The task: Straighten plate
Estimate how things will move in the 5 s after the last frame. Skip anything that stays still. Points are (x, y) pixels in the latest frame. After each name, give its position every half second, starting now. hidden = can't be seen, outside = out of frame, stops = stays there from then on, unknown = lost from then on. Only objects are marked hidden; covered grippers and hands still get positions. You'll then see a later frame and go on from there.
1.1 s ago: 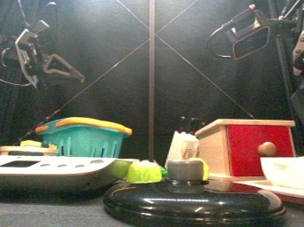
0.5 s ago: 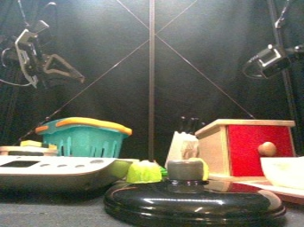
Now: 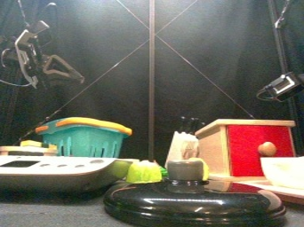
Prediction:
pink plate: (285, 190) (285, 190) (292, 191) (296, 191) (291, 190) (285, 189) (281, 189) stops
white bowl: (291, 172) (291, 172) (297, 170) (302, 168) (298, 170) (291, 171) (283, 171) stops

